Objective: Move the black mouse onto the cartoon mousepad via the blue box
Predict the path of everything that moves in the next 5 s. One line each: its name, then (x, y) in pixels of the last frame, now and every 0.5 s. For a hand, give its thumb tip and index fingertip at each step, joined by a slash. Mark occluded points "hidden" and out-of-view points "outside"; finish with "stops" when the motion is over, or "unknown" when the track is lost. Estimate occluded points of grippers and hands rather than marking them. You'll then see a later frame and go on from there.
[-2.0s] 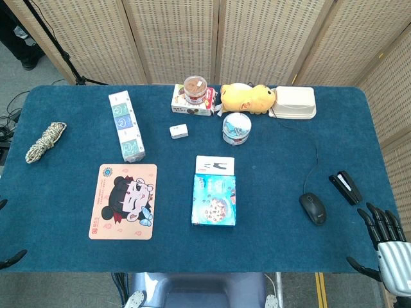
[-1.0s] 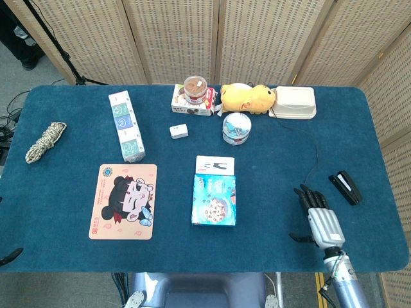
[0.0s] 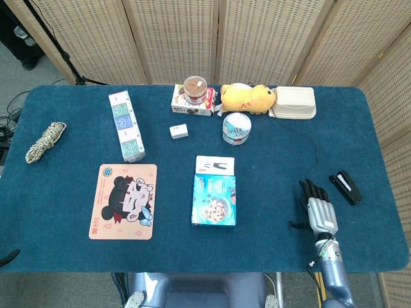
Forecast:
black wired mouse: (313, 209) (313, 209) (312, 209) (308, 208) (275, 194) (218, 191) (205, 203) stops
left robot hand: (19, 250)/(0, 200) (19, 250)/(0, 200) (19, 250)/(0, 200) (21, 251)/(0, 200) (18, 251)/(0, 200) (15, 251)/(0, 200) (13, 250)/(0, 200) (15, 251)/(0, 200) (36, 246)/(28, 200) (84, 235)/(98, 200) (152, 221)/(176, 203)
right robot hand: (290, 222)/(300, 182) (294, 221)/(304, 183) (301, 213)/(302, 189) (298, 212)/(297, 192) (267, 209)/(263, 179) (209, 199)/(206, 176) (194, 206)/(190, 186) (194, 211)/(187, 174) (223, 211)/(218, 166) (293, 205)/(293, 158) (353, 237)/(363, 189)

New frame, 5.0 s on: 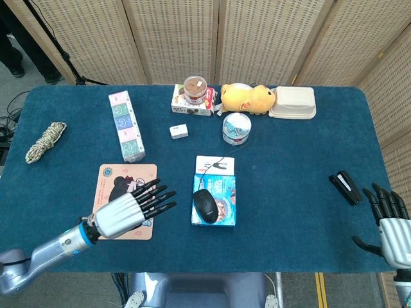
black wired mouse: (205, 206) (205, 206) (205, 206) (205, 206) (205, 206) (202, 205) (180, 197) (135, 187) (125, 201) stops
left robot hand: (152, 221)/(176, 203) (191, 209)/(211, 198) (202, 212)/(220, 200) (209, 214)/(227, 203) (211, 215)/(229, 203) (203, 215)/(218, 205) (181, 209)/(195, 199) (136, 199)/(150, 188) (126, 214)/(140, 203) (127, 214)/(140, 204) (127, 214)/(144, 203)
right robot hand: (353, 237)/(363, 189) (374, 235)/(396, 187) (380, 232)/(406, 185) (383, 232)/(410, 184) (381, 232)/(410, 184) (380, 233)/(409, 184) (376, 233)/(403, 185) (367, 234)/(390, 187) (365, 234)/(386, 187) stops

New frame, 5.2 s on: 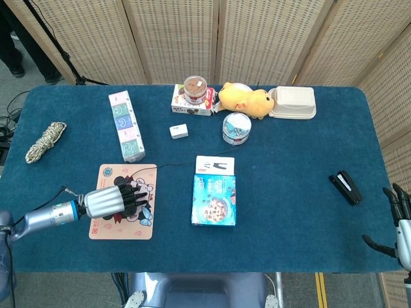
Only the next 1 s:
left robot hand: (127, 214)/(147, 201) (110, 221)/(133, 207) (88, 222)/(95, 190)
right robot hand: (362, 235)/(383, 188) (357, 239)/(375, 190) (353, 242)/(369, 193)

